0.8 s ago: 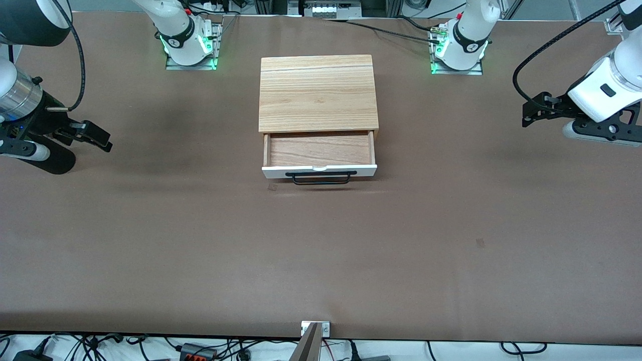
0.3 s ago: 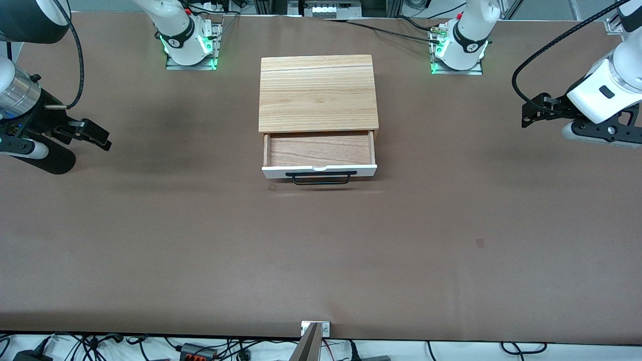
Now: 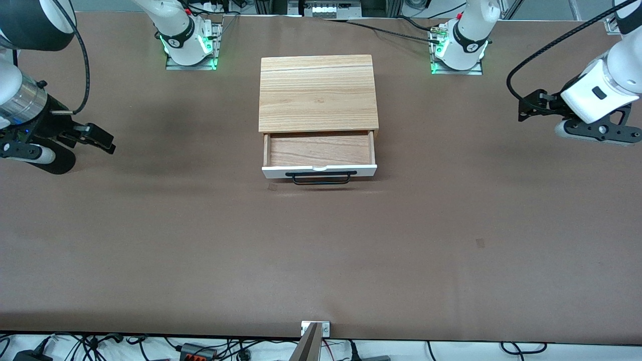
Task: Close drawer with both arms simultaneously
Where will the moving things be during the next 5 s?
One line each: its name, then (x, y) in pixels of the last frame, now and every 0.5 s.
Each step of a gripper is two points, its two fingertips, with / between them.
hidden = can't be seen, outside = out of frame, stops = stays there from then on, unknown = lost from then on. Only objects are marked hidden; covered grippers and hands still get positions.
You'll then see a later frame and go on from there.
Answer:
white-front wooden drawer with black handle: (319, 142) (319, 142) (319, 142) (319, 142) (319, 142) (319, 141) (319, 137) (319, 124) (319, 114) (319, 109) (319, 107)
robot's left gripper: (520, 118)/(560, 124) (495, 113)/(533, 122) (448, 156)/(478, 165) (389, 193)/(414, 200) (353, 190)/(376, 196) (342, 184)/(364, 189) (341, 178)/(362, 183) (341, 158)/(363, 163) (342, 140)/(363, 146) (343, 134)/(364, 140) (346, 133)/(367, 141)
robot's right gripper: (75, 145)/(111, 151) (79, 154)/(114, 159) (123, 182)/(157, 183) (179, 201)/(206, 205) (220, 207)/(245, 212) (246, 188)/(271, 190) (243, 170)/(269, 172) (246, 155)/(272, 156) (250, 145)/(275, 146) (251, 148)/(275, 149) (216, 180)/(241, 185)

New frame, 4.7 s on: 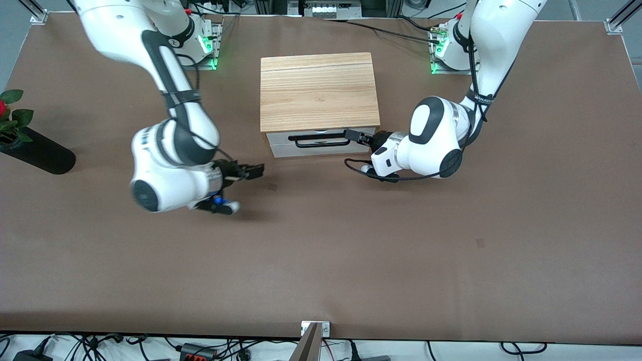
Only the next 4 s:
robot's left gripper: (344, 133)/(365, 140) (359, 141)/(382, 151) (445, 167)/(478, 180) (519, 165)/(562, 173) (535, 135)/(576, 137) (528, 130)/(569, 133) (527, 129)/(568, 132) stops
robot's right gripper: (237, 164)/(262, 167) (187, 193)/(212, 200) (47, 202)/(72, 221) (25, 186)/(51, 206) (41, 185)/(72, 203) (6, 152)/(42, 164) (33, 134)/(68, 139) stops

